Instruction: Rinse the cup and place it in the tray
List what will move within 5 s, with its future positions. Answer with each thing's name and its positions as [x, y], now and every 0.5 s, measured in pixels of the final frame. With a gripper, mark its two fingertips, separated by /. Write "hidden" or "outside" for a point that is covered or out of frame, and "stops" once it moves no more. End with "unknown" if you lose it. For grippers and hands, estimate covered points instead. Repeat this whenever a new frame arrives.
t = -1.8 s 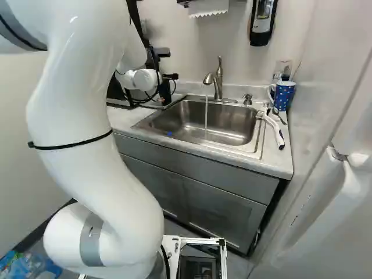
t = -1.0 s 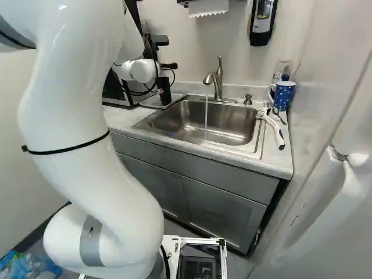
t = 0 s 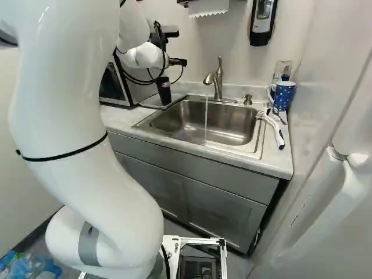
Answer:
black two-finger gripper: [160, 61]/[186, 63] [167, 58]/[194, 61] [174, 56]/[201, 59] [180, 52]/[209, 55] [183, 50]/[213, 53] [184, 49]/[214, 52] [188, 45]/[219, 47] [190, 44]/[221, 46] [192, 45]/[222, 47] [192, 46]/[223, 49] [192, 49]/[223, 52]

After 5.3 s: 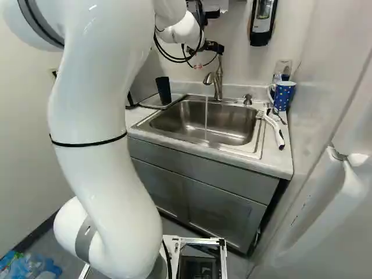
black two-finger gripper: [192, 51]/[223, 52] [192, 53]/[222, 53] [191, 57]/[220, 56] [189, 59]/[217, 58] [185, 58]/[213, 58] [180, 56]/[208, 56] [173, 59]/[202, 59] [169, 64]/[198, 65] [164, 70]/[196, 72] [160, 77]/[195, 80] [159, 81]/[195, 85]

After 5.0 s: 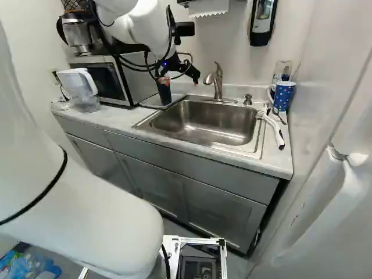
black two-finger gripper: [159, 81]/[195, 85] [161, 83]/[200, 87] [163, 83]/[202, 87] stops

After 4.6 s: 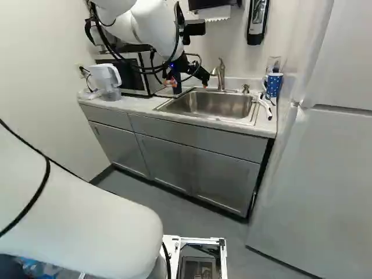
black two-finger gripper: [165, 83]/[205, 87] [165, 83]/[205, 87] [165, 83]/[205, 87] [165, 83]/[205, 87] [165, 83]/[205, 87] [166, 84]/[205, 88] [167, 89]/[204, 93] [168, 95]/[201, 99] [169, 102]/[199, 105] [165, 111]/[195, 114] [162, 121]/[191, 124]

